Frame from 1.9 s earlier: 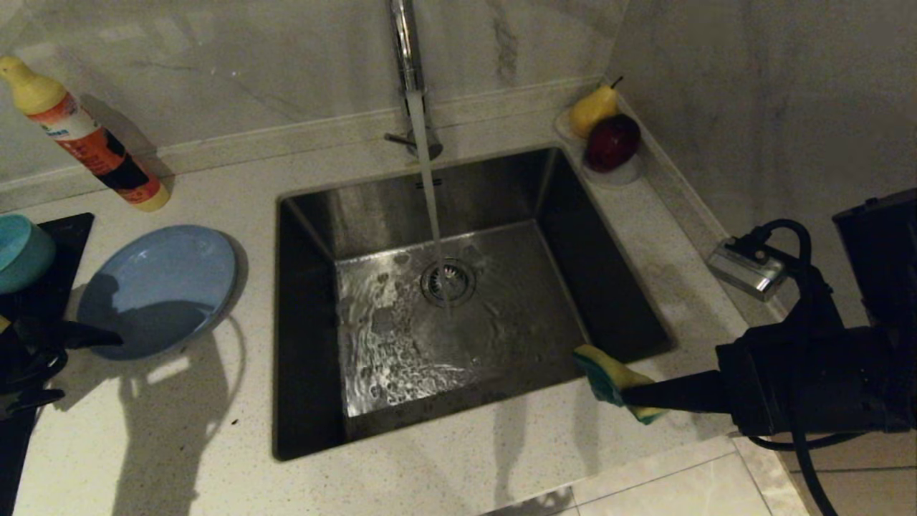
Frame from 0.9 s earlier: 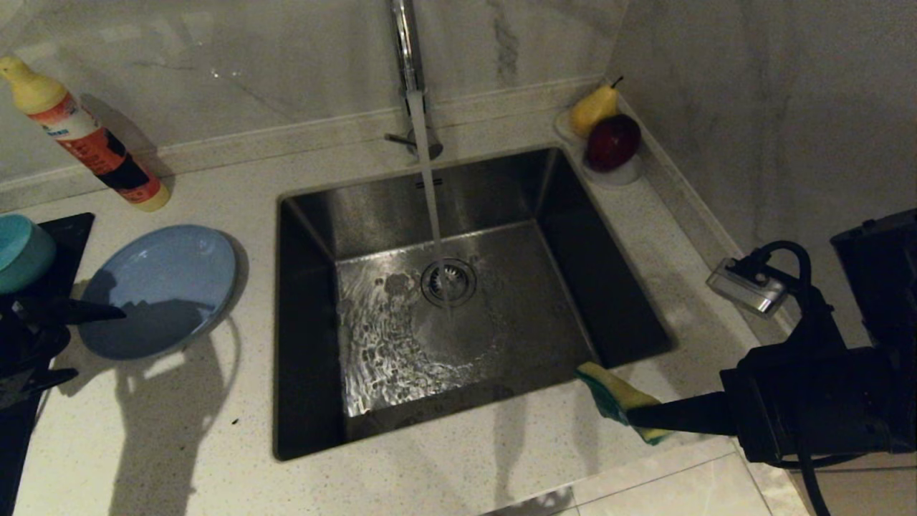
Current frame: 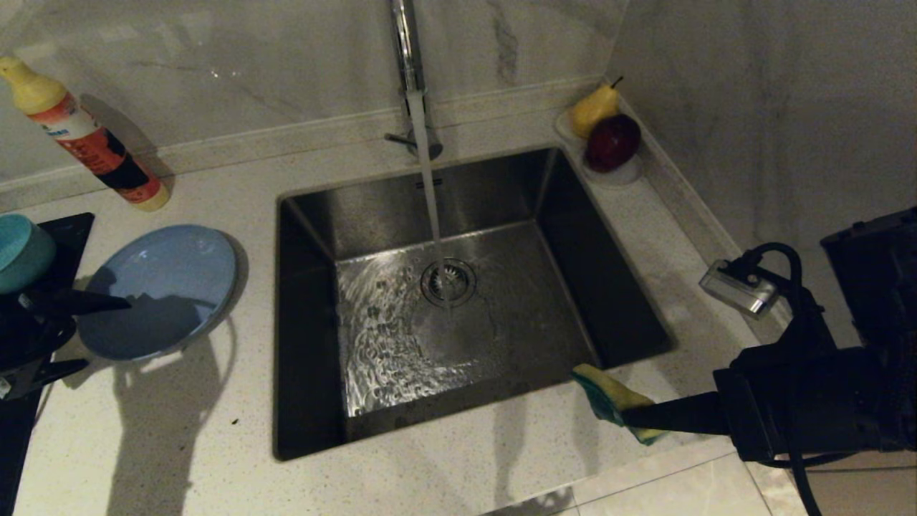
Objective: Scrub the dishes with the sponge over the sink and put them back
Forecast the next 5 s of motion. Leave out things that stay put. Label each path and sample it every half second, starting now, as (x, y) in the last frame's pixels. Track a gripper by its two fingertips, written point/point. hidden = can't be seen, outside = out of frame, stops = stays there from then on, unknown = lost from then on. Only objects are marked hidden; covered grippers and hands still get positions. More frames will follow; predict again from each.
blue plate: (158, 291) (158, 291) (158, 291) (158, 291) (158, 290) (159, 290) (156, 288) (153, 286) (145, 254) (137, 215) (220, 234)
yellow and green sponge: (619, 404) (619, 402) (625, 398) (628, 396) (630, 394) (633, 392) (630, 392) (627, 393) stops
robot's left gripper: (82, 365)/(124, 304) (92, 358)/(135, 299) (82, 356)/(138, 300) (74, 360)/(142, 310) (82, 357)/(153, 311) (86, 356)/(145, 320) (107, 341)/(116, 335) (80, 327)/(85, 324) (48, 286)/(48, 285) (54, 254)/(55, 253) (121, 263)/(122, 262)
robot's right gripper: (624, 430)/(625, 430) (623, 427)/(624, 427) (628, 423)/(629, 423) (631, 423)/(632, 423) (635, 418)/(635, 418) (636, 416)/(637, 416) (633, 415)/(634, 415) (629, 416)/(630, 416) (627, 417)/(628, 417) stops

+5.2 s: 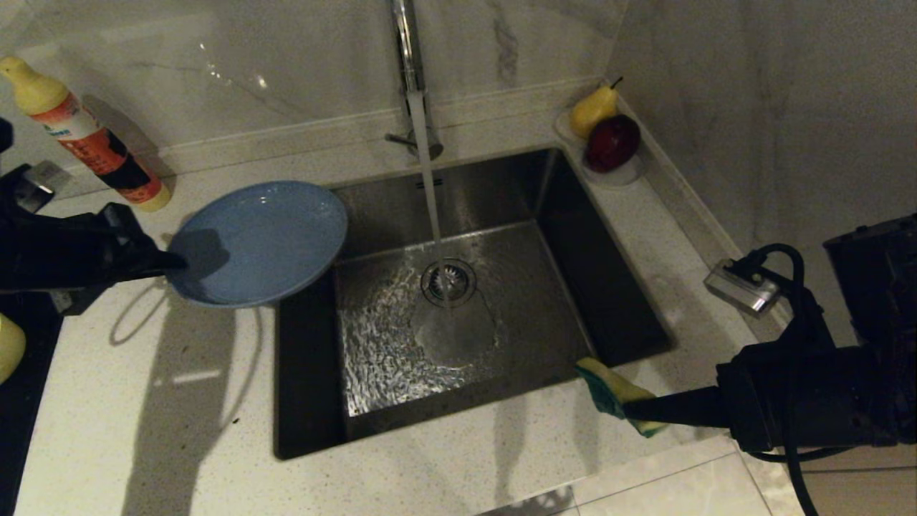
blue plate: (256, 244) (366, 238) (431, 244) (449, 253) (435, 242) (363, 231) (330, 221) (308, 210) (305, 238) (293, 415) (301, 479)
yellow and green sponge: (622, 397) (623, 393) (628, 391) (629, 391) (630, 389) (632, 387) (632, 387) (633, 388) (639, 390) (659, 399) (643, 394)
robot's left gripper: (178, 267)/(179, 266) (299, 254)/(300, 253) (359, 253)/(359, 252) (378, 261)/(379, 261) (368, 249)/(369, 249) (282, 226)/(283, 225) (235, 180)/(236, 180) (210, 153)/(212, 153) (217, 223)/(218, 223) (198, 399)/(199, 399) (211, 461)/(212, 461)
robot's right gripper: (625, 422)/(626, 422) (626, 418)/(627, 418) (632, 418)/(632, 418) (633, 417)/(634, 416) (634, 414)/(635, 414) (636, 413)/(636, 413) (635, 415)/(636, 415) (633, 414)/(633, 414) (646, 416)/(646, 416) (667, 427)/(667, 427) (648, 422)/(648, 422)

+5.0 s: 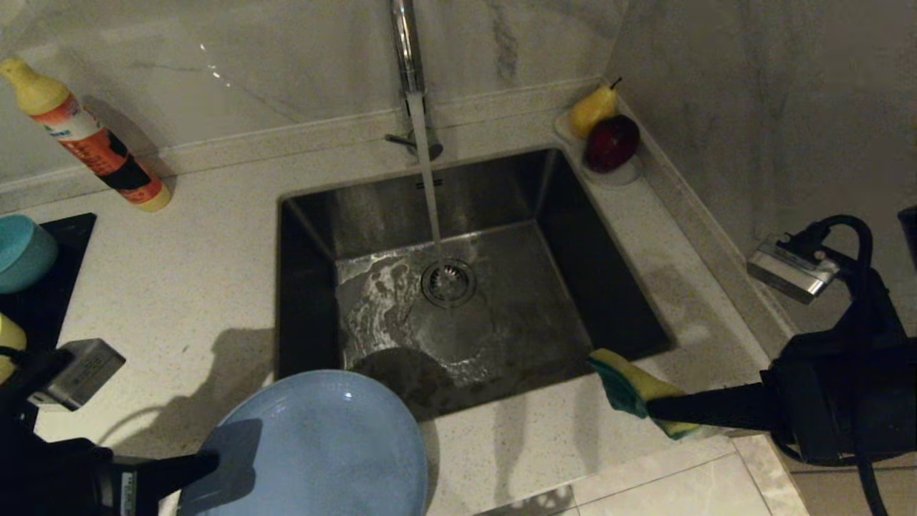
blue plate: (301, 479) (328, 436) (349, 430) (355, 434) (361, 443) (360, 457) (359, 471) (359, 478) (358, 483) (353, 489) (349, 494)
yellow and green sponge: (643, 394) (572, 355) (495, 369) (441, 386) (418, 405) (406, 418) (393, 431) (365, 458) (341, 460) (344, 452) (361, 446)
robot's left gripper: (211, 461)/(212, 461) (245, 413)/(246, 413) (269, 411)/(270, 411) (273, 414)/(274, 414) (281, 428)/(282, 428) (282, 447)/(283, 447) (278, 454)/(279, 454) (276, 461)/(277, 461) (274, 467)/(275, 468) (269, 467)/(270, 467) (265, 470)/(266, 470)
robot's right gripper: (648, 422)/(648, 422) (578, 380)/(579, 380) (492, 398)/(493, 398) (432, 414)/(433, 414) (408, 430)/(410, 430) (399, 434)/(400, 434) (376, 456)/(378, 455) (343, 494)/(344, 494) (310, 500)/(313, 499) (345, 475)/(347, 474) (371, 470)/(373, 470)

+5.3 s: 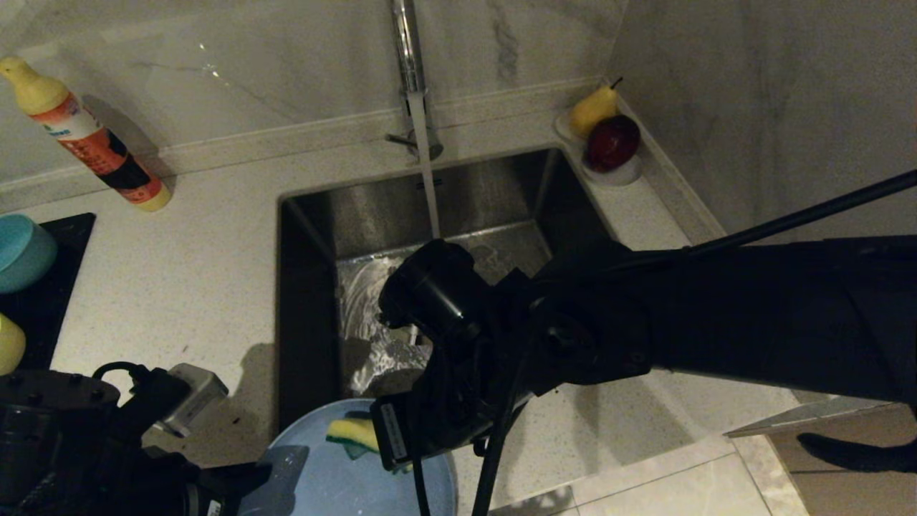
yellow and green sponge: (370, 443) (395, 454) (341, 493) (346, 515) (362, 508) (387, 497) (418, 509) hidden hidden hidden (315, 511)
robot's left gripper: (264, 472)/(265, 472) (263, 477)/(264, 477) (264, 483)/(264, 484) (264, 485)/(265, 486) (265, 482)/(265, 483) (261, 488)/(262, 489) (262, 481)/(263, 482) (268, 466)/(269, 467) (267, 473)/(268, 474) (265, 485)/(266, 485) (262, 492)/(263, 492)
robot's right gripper: (381, 473)/(382, 472) (372, 498)/(374, 497) outside outside outside outside outside outside outside outside outside

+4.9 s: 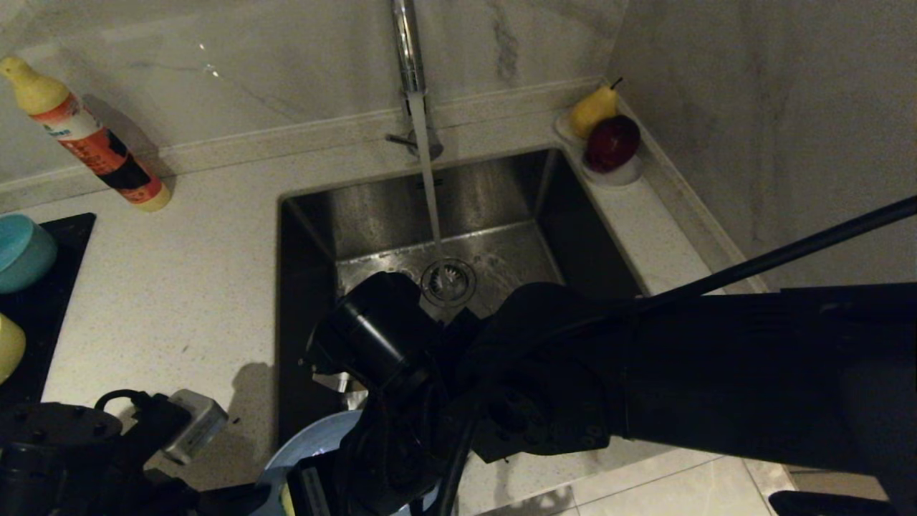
blue plate: (348, 513) (345, 515) (342, 515) (336, 515) (335, 515) (346, 484) (358, 447) (376, 397) (416, 320) (444, 298) (448, 304)
yellow and green sponge: (314, 512) (321, 505) (328, 497) (341, 460) (368, 481) (410, 464) (454, 440) (522, 388) (647, 304) (687, 341) (691, 362)
robot's left gripper: (263, 492)/(263, 492) (262, 492)/(263, 492) (258, 501)/(259, 501) (252, 506)/(253, 507) (253, 505)/(254, 506) (259, 487)/(260, 487) (263, 484)/(263, 484) (285, 390)/(286, 390) (336, 324)/(337, 323) (375, 309)/(376, 309) (383, 313)/(384, 312)
robot's right gripper: outside outside (339, 515)/(341, 515) (354, 482)/(355, 481) (378, 515)/(380, 515) outside outside (528, 407)/(529, 407) (671, 332)/(671, 332) (693, 374)/(693, 374) (701, 395)/(702, 395)

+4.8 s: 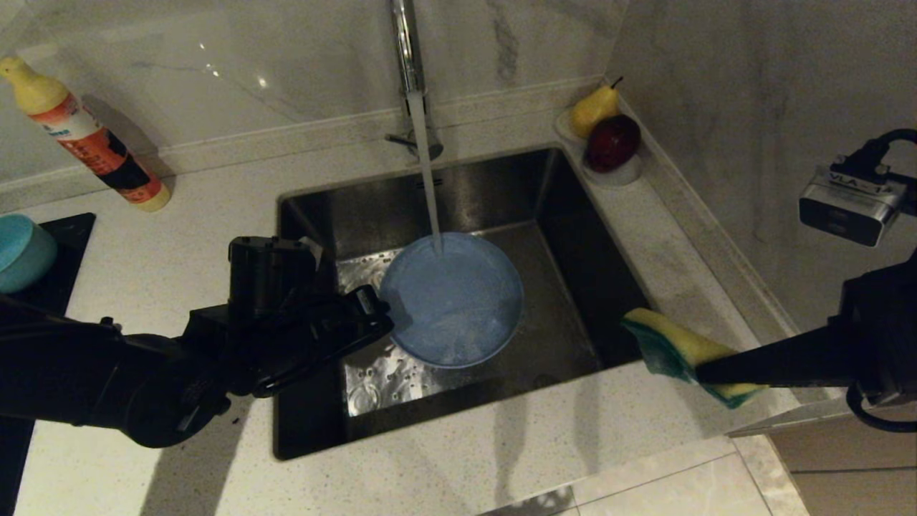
blue plate: (451, 300) (437, 308) (354, 277) (279, 245) (250, 237) (260, 271) (233, 259) (180, 262) (137, 291) (146, 311) (149, 318)
yellow and green sponge: (689, 357) (694, 372) (711, 401) (713, 404) (711, 411) (712, 425) (706, 426) (697, 428) (691, 431) (691, 431) (695, 443)
robot's left gripper: (383, 309)/(383, 309) (370, 316)/(371, 316) (277, 271)/(278, 271) (182, 226)/(183, 226) (141, 198)/(143, 199) (178, 250)/(180, 250) (179, 265)/(180, 265) (72, 271)/(73, 270) (22, 320)/(23, 319) (32, 350)/(53, 335) outside/(56, 270)
robot's right gripper: (699, 388)/(700, 389) (705, 403)/(706, 403) (722, 436)/(722, 436) (727, 439)/(727, 439) (724, 446)/(725, 446) (725, 463)/(726, 463) (727, 474)/(728, 474) (708, 462)/(708, 462) (697, 465)/(698, 465) (700, 465)/(700, 465) (708, 475)/(709, 475)

